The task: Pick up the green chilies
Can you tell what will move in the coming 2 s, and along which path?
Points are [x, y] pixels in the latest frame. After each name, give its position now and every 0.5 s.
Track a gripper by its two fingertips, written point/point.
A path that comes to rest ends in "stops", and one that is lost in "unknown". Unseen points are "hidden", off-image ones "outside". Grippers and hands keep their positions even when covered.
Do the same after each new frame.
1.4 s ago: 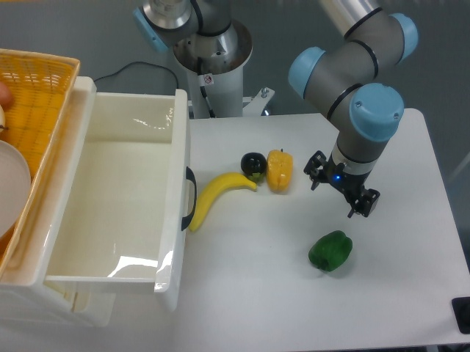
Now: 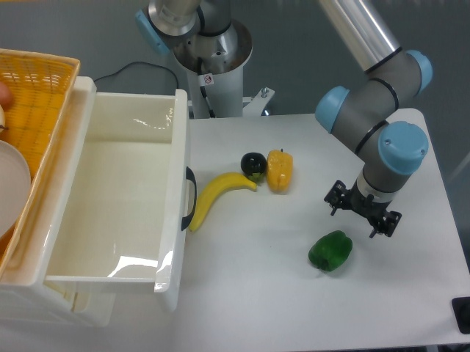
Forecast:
gripper: [371, 233]/[336, 213] [364, 244]/[328, 225] [361, 253]/[325, 234] [354, 260]/[320, 242] [343, 256]/[328, 248]

